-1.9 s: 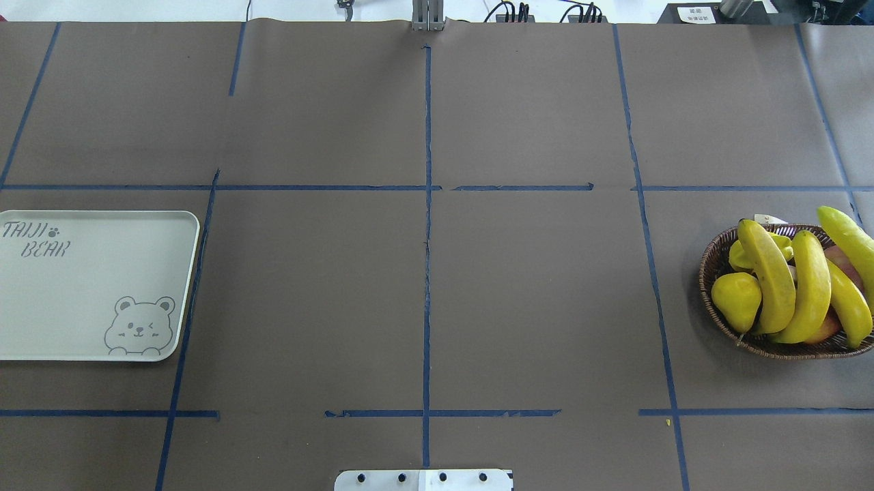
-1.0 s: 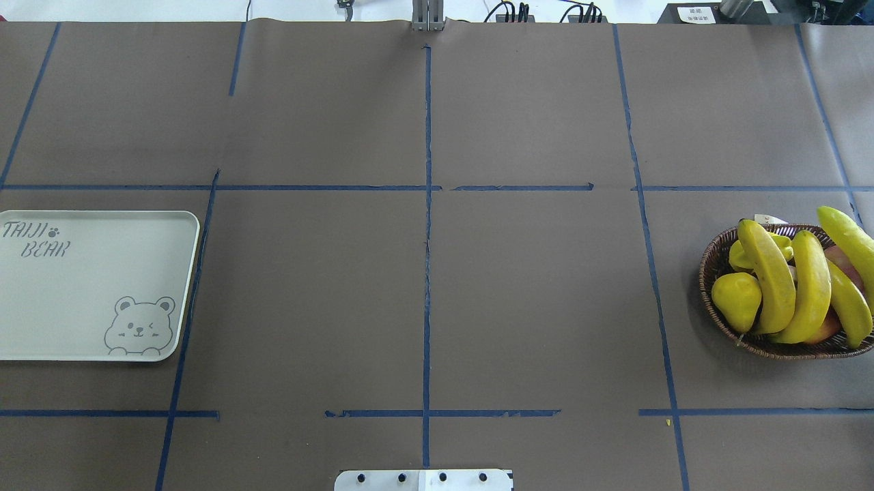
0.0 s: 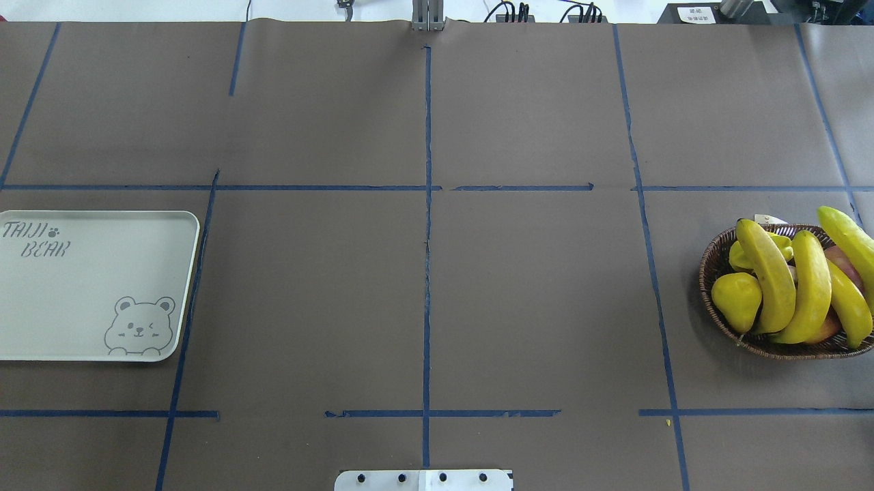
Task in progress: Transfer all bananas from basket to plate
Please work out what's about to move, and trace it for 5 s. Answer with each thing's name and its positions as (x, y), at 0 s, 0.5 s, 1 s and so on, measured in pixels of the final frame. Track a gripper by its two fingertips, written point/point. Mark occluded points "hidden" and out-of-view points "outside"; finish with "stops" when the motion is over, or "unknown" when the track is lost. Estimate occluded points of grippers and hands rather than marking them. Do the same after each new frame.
bright yellow banana: (851, 247) (851, 247) (852, 240) (854, 232) (856, 221) (866, 194) hidden hidden (683, 153) (587, 166) (510, 182)
robot's left gripper: outside outside outside outside outside outside outside outside outside/(28, 177) (147, 179)/(193, 171) (223, 170)/(271, 152)
robot's right gripper: outside (870, 299)/outside (864, 298)/outside (865, 295)/outside outside outside outside (792, 185)/(811, 180) (665, 197)/(684, 195) (573, 208)/(592, 210) (476, 232)/(496, 235)

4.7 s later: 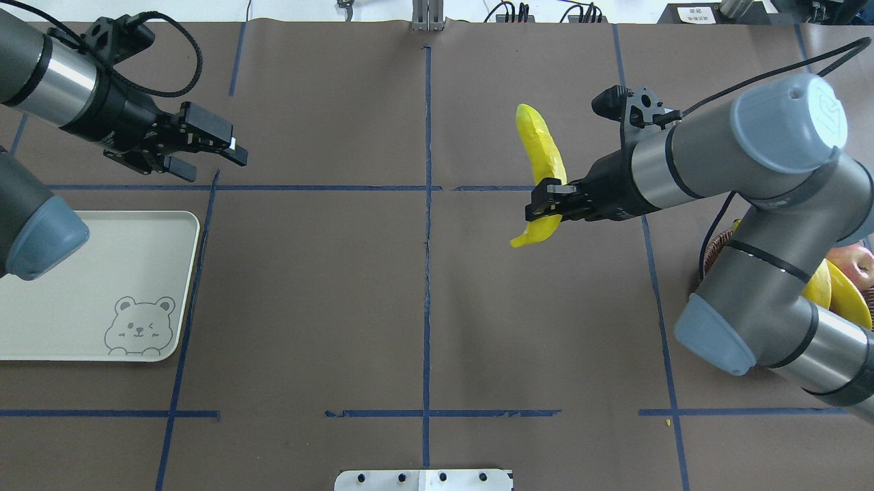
bright yellow banana: (544, 172) (481, 191) (418, 211) (385, 224) (383, 230) (381, 235) (378, 240) (366, 246) (306, 250) (178, 246) (28, 251)
robot's left gripper: (192, 178)/(239, 164) (250, 175)/(300, 158) (297, 170)/(345, 144) (335, 185)/(383, 157) (360, 206)/(404, 183) (372, 206)/(404, 190) (379, 203)/(396, 195) (373, 206)/(390, 197) (300, 215)/(316, 205) (157, 215)/(176, 207) (21, 216)/(42, 208)
robot's right gripper: (531, 215)/(551, 218) (436, 250)/(457, 252) (382, 266)/(405, 268) (363, 267)/(387, 270) (356, 267)/(380, 270) (355, 270)/(379, 272) (349, 268)/(388, 273) (346, 260)/(406, 268) (412, 237)/(467, 248) (489, 222)/(542, 227) (581, 205)/(634, 201)

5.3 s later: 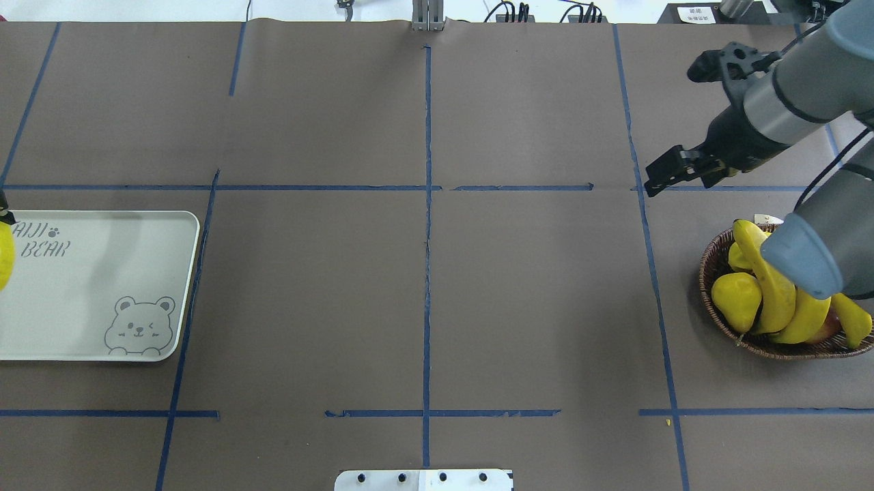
robot's left gripper: outside/(13, 219) outside outside/(1, 241) outside/(30, 217) outside/(43, 205) stops
robot's right gripper: (643, 194)/(695, 186) (721, 191)/(770, 177) (737, 195)/(786, 179) (752, 201)/(805, 184) (731, 236)/(785, 221) (744, 267)/(792, 252) (750, 289)/(792, 274) (750, 297)/(789, 283) (752, 297)/(786, 285) (756, 294)/(779, 286) (759, 276)/(781, 269)

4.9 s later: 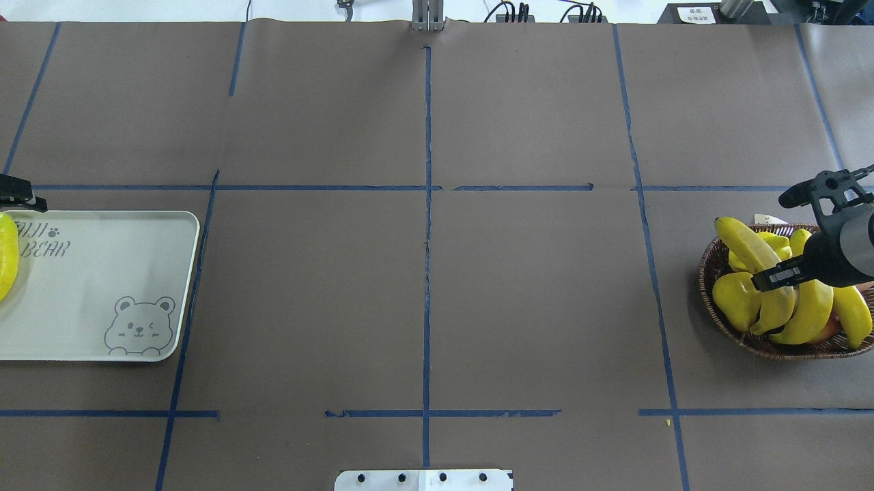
darker yellow banana: (762, 273) (737, 245) (690, 229) (597, 236) (504, 244) (435, 255) (393, 269) (392, 274) (392, 277) (394, 277) (384, 275)
robot's left gripper: outside/(44, 209) (9, 216)/(55, 199) (57, 196)/(96, 183) (133, 173)/(169, 152) (239, 182)/(273, 148) (305, 196)/(341, 157) (356, 234)/(395, 194) (379, 253)/(418, 214) (393, 252)/(420, 225) (398, 241)/(412, 227) (390, 239)/(404, 225)
robot's right gripper: (757, 283)/(779, 275) (756, 252)/(777, 247) (676, 232)/(696, 230) (555, 232)/(577, 234) (463, 252)/(487, 256) (399, 276)/(425, 278) (380, 282)/(406, 284) (378, 285)/(405, 287) (378, 287)/(404, 289) (370, 285)/(416, 289) (368, 276)/(430, 282)

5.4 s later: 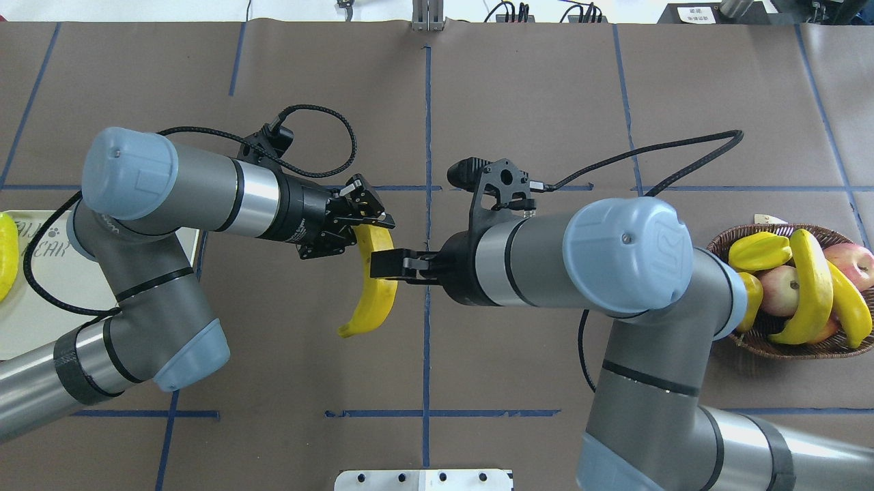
darker yellow banana: (376, 274) (227, 276) (115, 274) (46, 269) (22, 272) (24, 273) (33, 271) stops
robot's left gripper: (355, 239)/(370, 227) (237, 245)/(254, 233) (100, 245)/(119, 232) (35, 233)/(53, 220) (13, 248)/(30, 236) (12, 249)/(35, 234) outside/(43, 203) (12, 212)/(55, 180) (46, 227)/(89, 198) (54, 230)/(97, 202) (54, 231)/(97, 203)
robot's right gripper: (414, 259)/(472, 266) (484, 244)/(541, 242) (569, 227)/(622, 218) (618, 228)/(670, 215) (624, 227)/(675, 214) (625, 225)/(678, 212) (649, 226)/(702, 214) (730, 261)/(783, 243) (797, 288)/(853, 277) (820, 297)/outside (800, 308)/(859, 311)

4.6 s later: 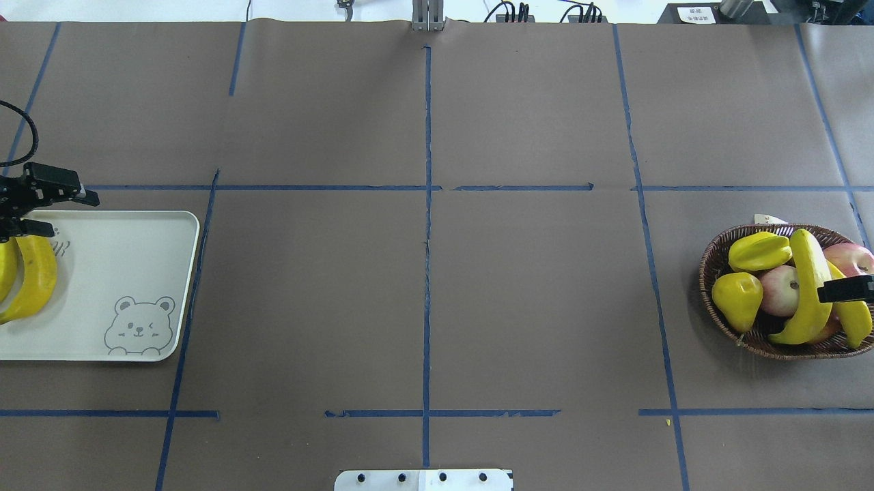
long yellow banana: (810, 289) (810, 289) (810, 289) (810, 289) (804, 285) (810, 272) (823, 255) (773, 217) (694, 188) (562, 203) (461, 231)
robot's left gripper: (54, 230)/(97, 202) (54, 231)/(97, 203) (54, 231)/(97, 203) (57, 234)/(100, 206) (58, 235)/(101, 208) (60, 235)/(103, 208) (61, 236)/(104, 209) (78, 229)/(120, 203) (135, 208)/(176, 183) (194, 202)/(234, 174) (254, 192)/(294, 156)
robot's right gripper: (815, 298)/outside (799, 311)/(859, 314) (791, 326)/(843, 328) (785, 329)/(831, 329) (782, 325)/(818, 325) (789, 321)/(813, 321) (806, 297)/(830, 296) (800, 260)/(823, 258) (675, 231)/(695, 228) (542, 248)/(563, 248) (441, 281)/(464, 282)

